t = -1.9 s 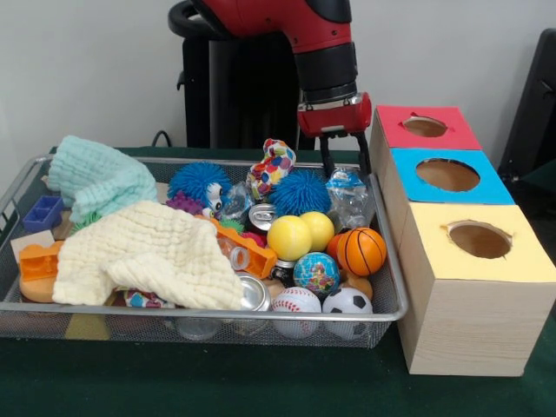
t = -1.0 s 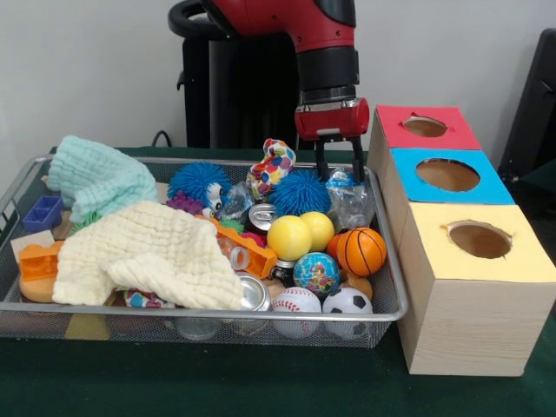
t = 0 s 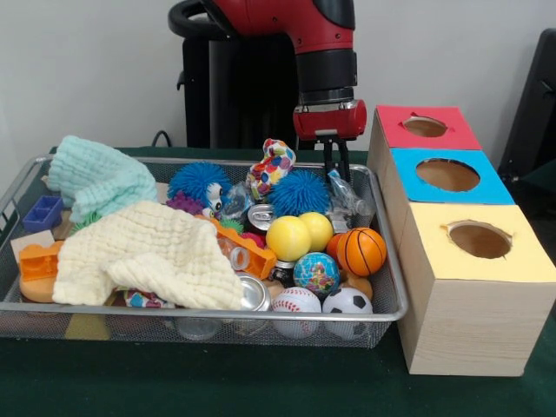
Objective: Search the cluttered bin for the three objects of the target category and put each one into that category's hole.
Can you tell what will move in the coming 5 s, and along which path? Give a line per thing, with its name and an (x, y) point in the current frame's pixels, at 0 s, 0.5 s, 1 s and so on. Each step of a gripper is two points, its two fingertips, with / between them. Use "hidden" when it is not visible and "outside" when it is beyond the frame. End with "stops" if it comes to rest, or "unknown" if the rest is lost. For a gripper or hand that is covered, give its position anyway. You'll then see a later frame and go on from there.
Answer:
crushed clear plastic bottle: (347, 193) (347, 192) (342, 191) (343, 185) (369, 170) (390, 152) (402, 137) (423, 133) (427, 129) (415, 125) (402, 126)
gripper: (338, 180)/(334, 181) (337, 180)/(336, 180) (337, 174)/(335, 174) (334, 170)/(333, 170) (352, 161)/(350, 162) (385, 134)/(383, 135) (391, 121)/(389, 122) (407, 118)/(405, 119) (426, 112)/(425, 113) (395, 103)/(394, 104) (388, 104)/(386, 105)

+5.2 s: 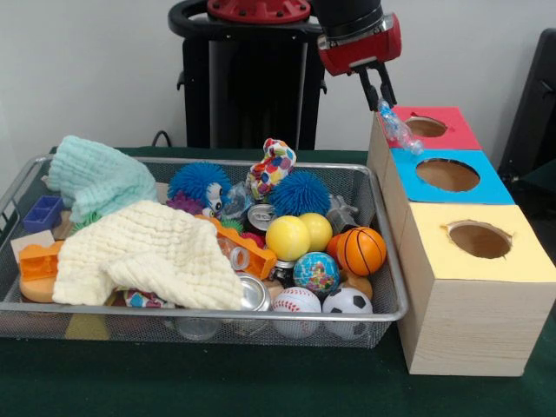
crushed clear plastic bottle: (399, 128) (401, 138) (406, 145) (415, 151) (429, 156) (445, 158) (453, 158) (453, 158) (446, 172) hidden hidden
gripper: (383, 106)/(381, 107) (386, 116)/(384, 116) (391, 121)/(389, 122) (397, 129)/(396, 130) (413, 135)/(411, 136) (430, 138)/(428, 138) (437, 137)/(435, 138) (437, 137)/(435, 138) (450, 131)/(422, 144) stops

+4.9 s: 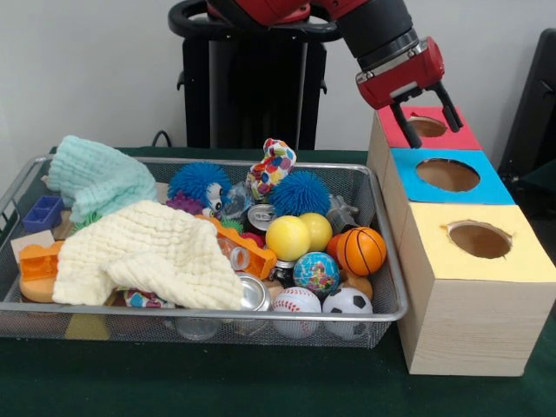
gripper: (450, 131)/(421, 144) (412, 130)/(382, 135) (379, 116)/(350, 113) (339, 116)/(308, 109) (302, 128)/(270, 118) (272, 133)/(241, 122) (245, 133)/(215, 121) (238, 133)/(208, 121) (238, 133)/(208, 121) (234, 134)/(204, 122) (213, 150)/(184, 139)

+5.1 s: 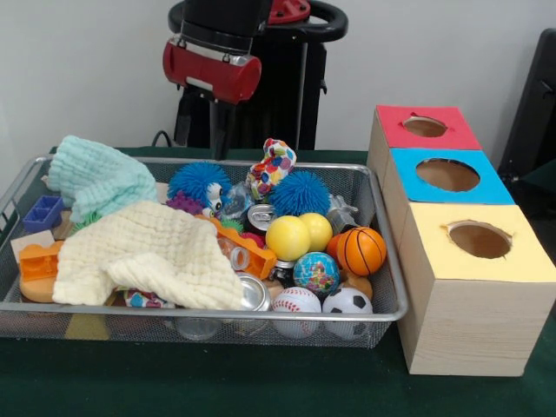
gripper: (209, 154)/(180, 143) (206, 170)/(176, 160) (210, 181)/(180, 172) (187, 199)/(158, 191) (189, 209)/(161, 202) (199, 214)/(171, 208) (197, 217)/(169, 212) (196, 224)/(166, 219) stops

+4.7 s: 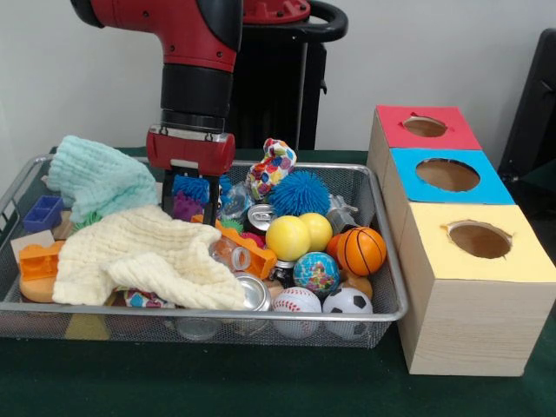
gripper: (200, 226)/(169, 222) (200, 226)/(169, 222) (200, 226)/(169, 222) (200, 226)/(169, 222) (200, 227)/(169, 222) (179, 231)/(148, 227) (165, 240)/(132, 234) (170, 241)/(134, 235) (161, 236)/(125, 229) (156, 232)/(119, 226) (155, 245)/(120, 243)

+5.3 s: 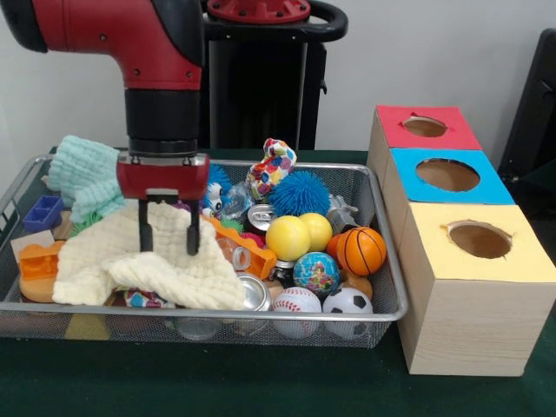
pale yellow cloth: (149, 255) (157, 260) (162, 261) (162, 262) (164, 262) (164, 262) (182, 262) (211, 262) (240, 262) (262, 260) (272, 259)
polka-dot fabric piece: (156, 292) (162, 290) (164, 289) (165, 288) (165, 286) (166, 286) (174, 284) (188, 282) (201, 282) (209, 285) (213, 284)
gripper: (182, 252)/(148, 253) (211, 267)/(177, 270) (217, 276)/(184, 280) (217, 278)/(184, 283) (198, 276)/(198, 276) (200, 276)/(200, 276) (209, 273)/(209, 273) (247, 259)/(247, 259) (279, 260)/(279, 260) (314, 252)/(314, 252) (322, 251)/(322, 251)

